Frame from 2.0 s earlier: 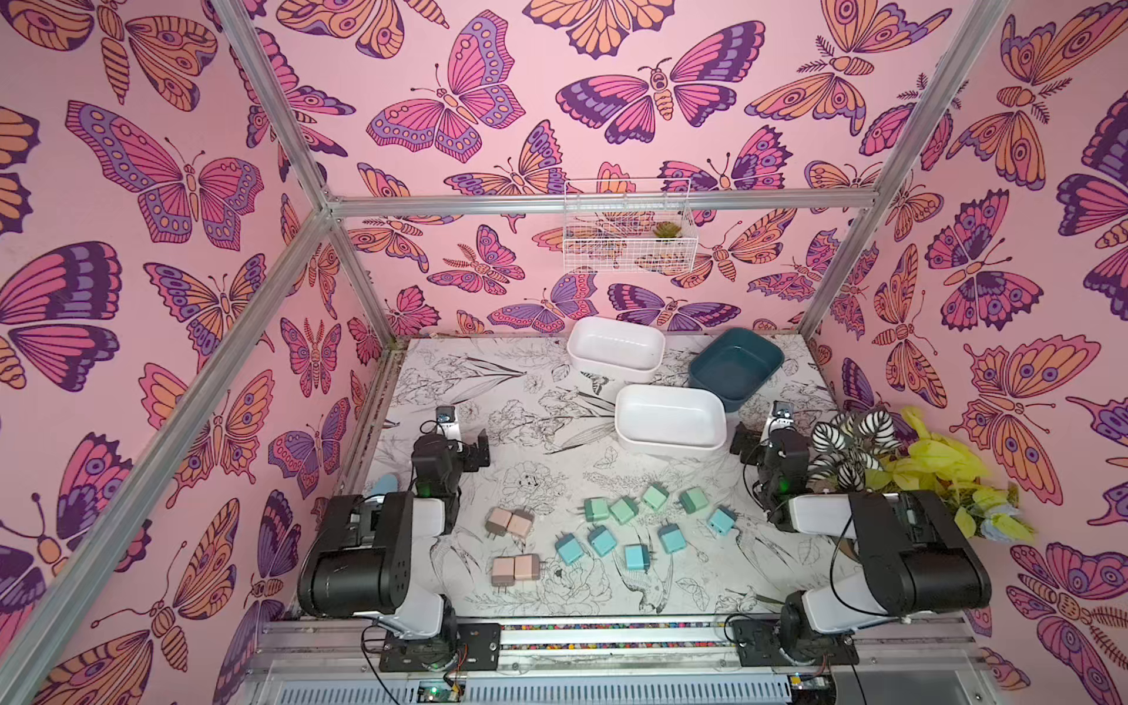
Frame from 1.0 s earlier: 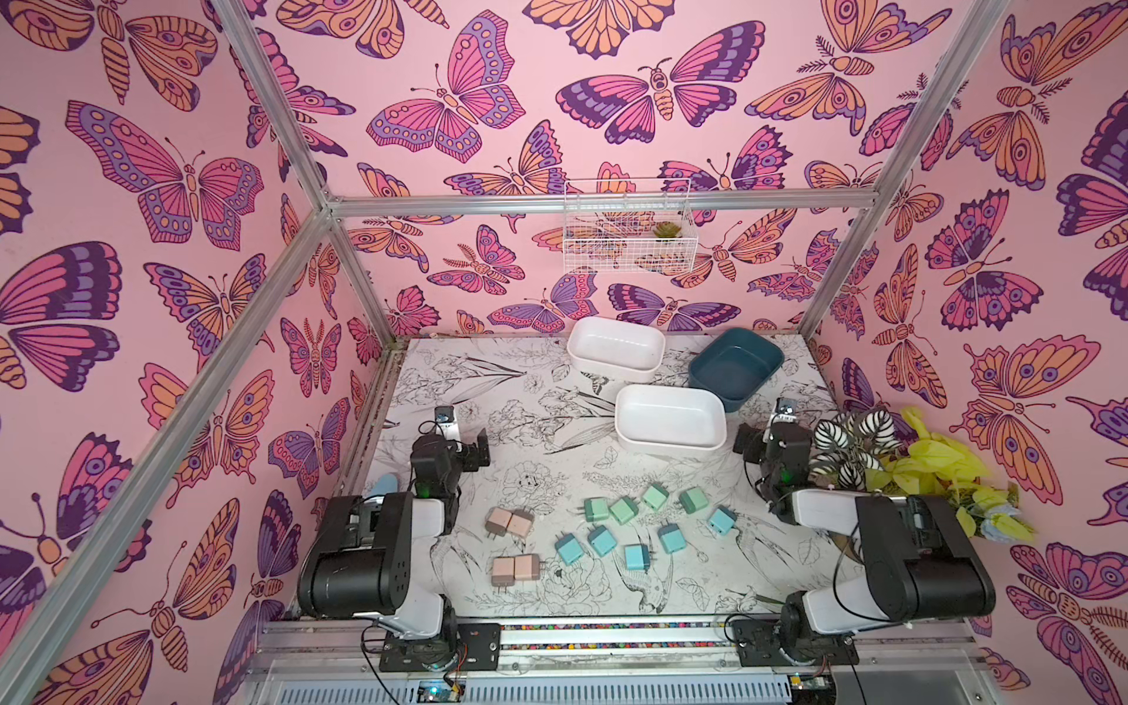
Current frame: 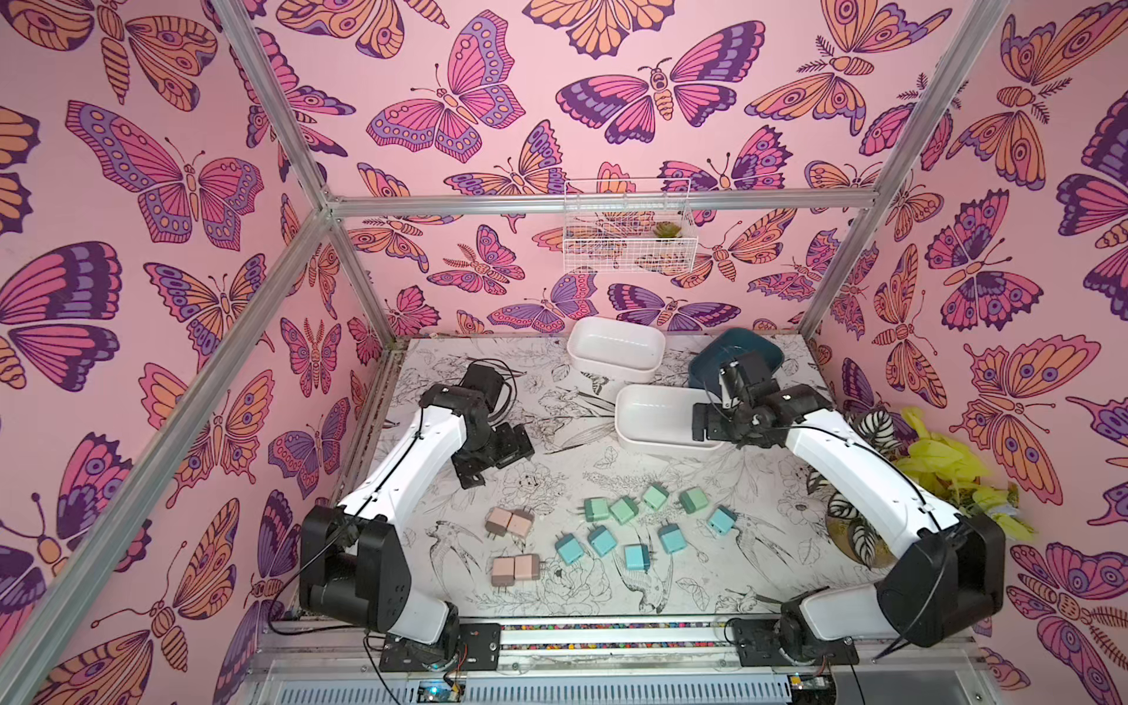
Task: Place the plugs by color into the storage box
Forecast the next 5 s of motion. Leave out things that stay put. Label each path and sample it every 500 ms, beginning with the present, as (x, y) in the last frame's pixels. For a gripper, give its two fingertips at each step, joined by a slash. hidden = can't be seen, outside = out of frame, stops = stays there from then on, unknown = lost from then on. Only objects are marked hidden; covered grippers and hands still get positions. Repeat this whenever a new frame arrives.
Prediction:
white storage box: (670, 419) (670, 419) (649, 416) (608, 412) (592, 423) stops
robot's left gripper: (487, 482)/(529, 459) (490, 483)/(534, 460) (483, 478)/(528, 459) (489, 472)/(532, 457) (492, 470)/(535, 455) (505, 428)/(549, 416) (529, 413)/(563, 404) (533, 412)/(560, 406) (539, 423)/(562, 417) (538, 437)/(554, 432) (543, 460)/(557, 454)
robot's right gripper: (694, 427)/(739, 431) (712, 416)/(749, 422) (679, 425)/(703, 427) (643, 432)/(659, 428) (637, 452)/(652, 444) (648, 429)/(683, 421) (671, 477)/(710, 477) (679, 505)/(714, 503) stops

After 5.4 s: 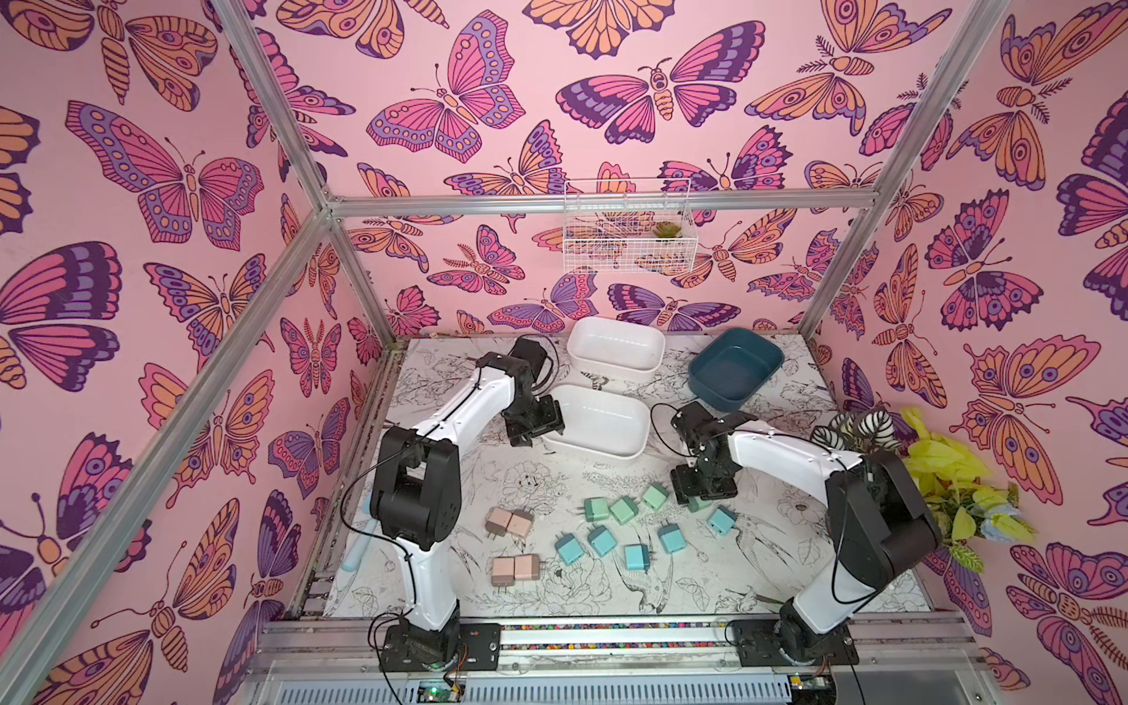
green plug: (694, 501) (696, 501) (697, 501) (698, 500) (698, 499) (698, 497) (698, 490) hidden hidden (624, 419) (618, 425)
robot's left gripper: (534, 443)/(563, 432) (542, 444)/(558, 439) (545, 470)/(563, 463) (538, 458)/(566, 446) (532, 472)/(561, 461) (532, 472)/(561, 461) (530, 477)/(559, 467) (531, 474)/(559, 463) (528, 468)/(556, 456) (512, 467)/(540, 454) (506, 472)/(535, 458)
robot's right gripper: (679, 502)/(710, 498) (682, 500)/(714, 497) (685, 503)/(718, 499) (688, 501)/(717, 498) (686, 507)/(708, 505) (687, 507)/(706, 505) (684, 498)/(704, 496) (681, 477)/(701, 475) (670, 445)/(690, 443) (628, 425)/(646, 422) (605, 439)/(622, 435)

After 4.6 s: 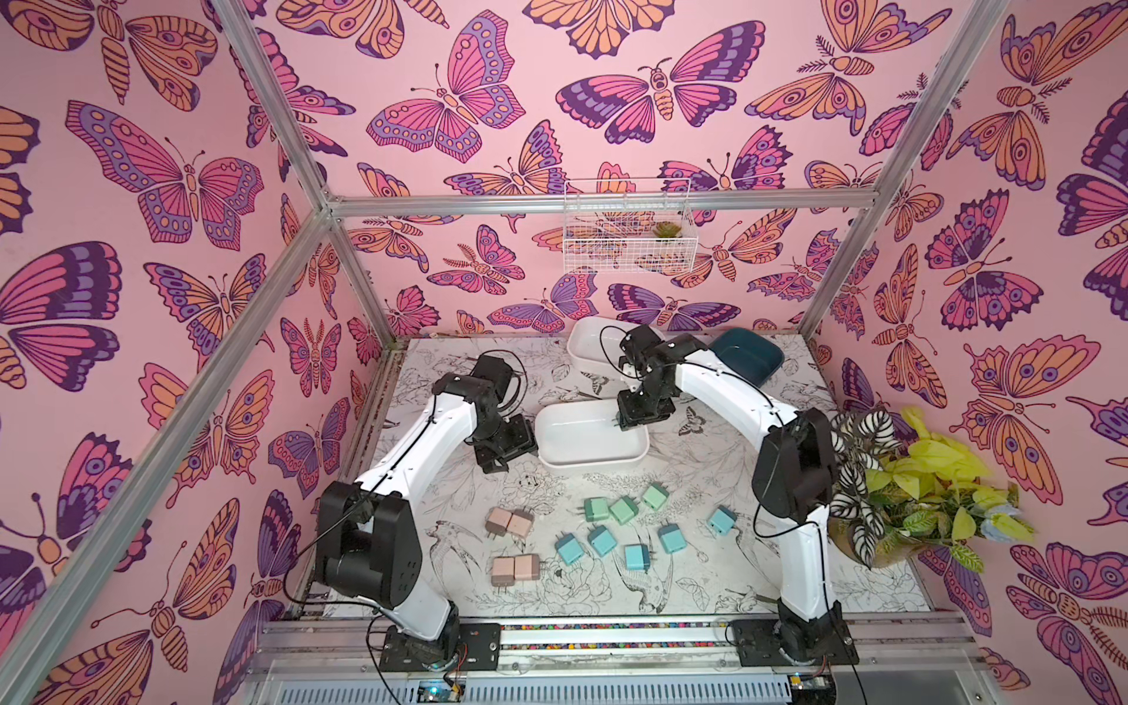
robot's right gripper: (622, 426)/(639, 423) (603, 440)/(620, 437) (612, 432)/(644, 424) (661, 492)/(697, 489) (640, 502)/(675, 508) (641, 497)/(674, 503) (659, 497)/(690, 500) (671, 494)/(709, 504) (656, 485)/(691, 498) (658, 501)/(688, 505) (659, 513)/(688, 513)

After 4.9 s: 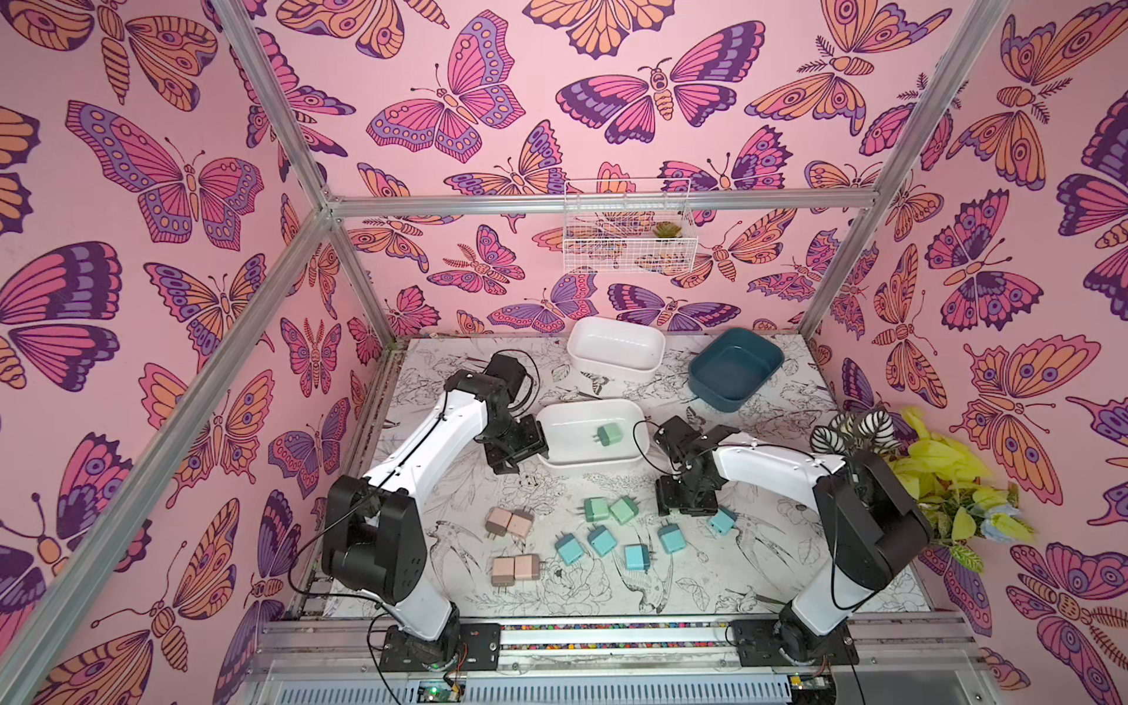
green plug: (671, 499) (670, 495) hidden hidden hidden (622, 453) (625, 456) (624, 458) (624, 458) (624, 458) hidden
robot's right gripper: (660, 514)/(690, 515) (661, 509)/(683, 507) (669, 509)/(687, 506) (654, 451)/(673, 448) (621, 444)/(638, 441) (616, 455)/(633, 452) (613, 465)/(635, 461) (615, 447)/(646, 442) (645, 494)/(668, 490) (641, 519)/(660, 516) (634, 514)/(652, 509)

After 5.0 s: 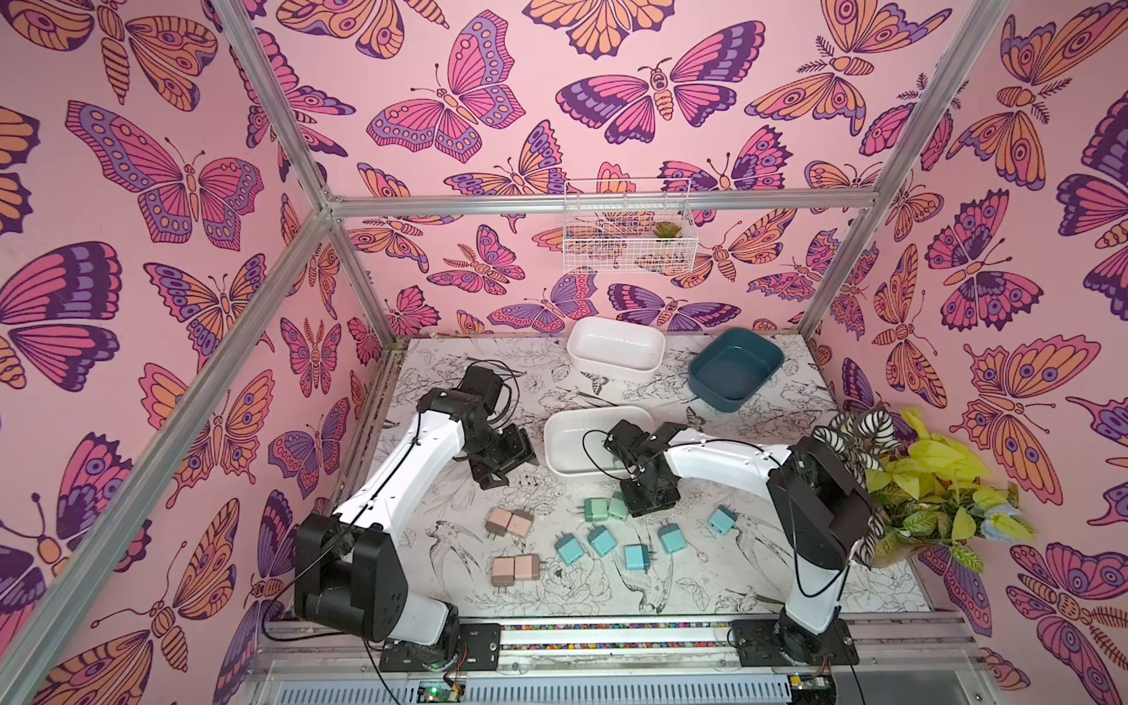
robot's right gripper: (634, 514)/(652, 509) (628, 499)/(658, 493) (623, 514)/(657, 509) (610, 504)/(642, 501) (615, 504)/(643, 501) (626, 507)/(647, 503) (632, 515)/(650, 511) (627, 508)/(647, 502) (631, 511)/(649, 506) (641, 512)/(659, 507) (625, 472)/(645, 466)

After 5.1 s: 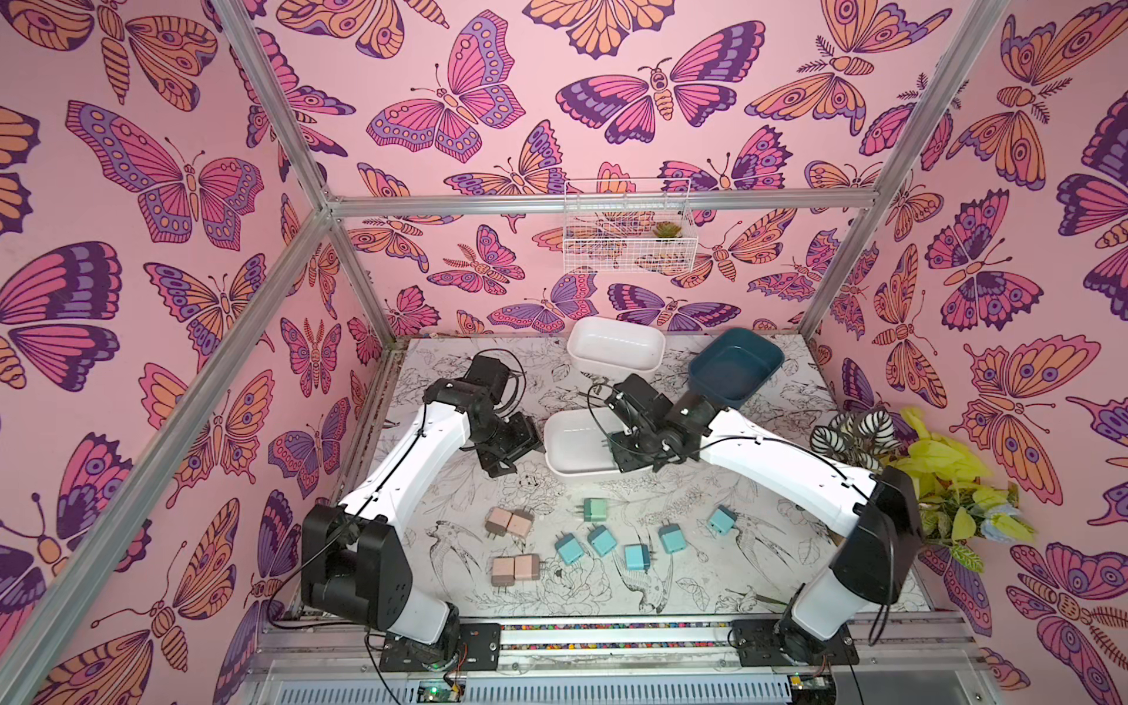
robot's right gripper: (616, 458)/(635, 453) (587, 447)/(604, 441) (571, 444)/(587, 438) (562, 438)/(591, 429) (594, 451)/(626, 440) (609, 520)/(635, 502) (591, 524)/(613, 500) (587, 517)/(606, 493) (584, 516)/(596, 501) (588, 510)/(601, 497) (578, 462)/(592, 448)

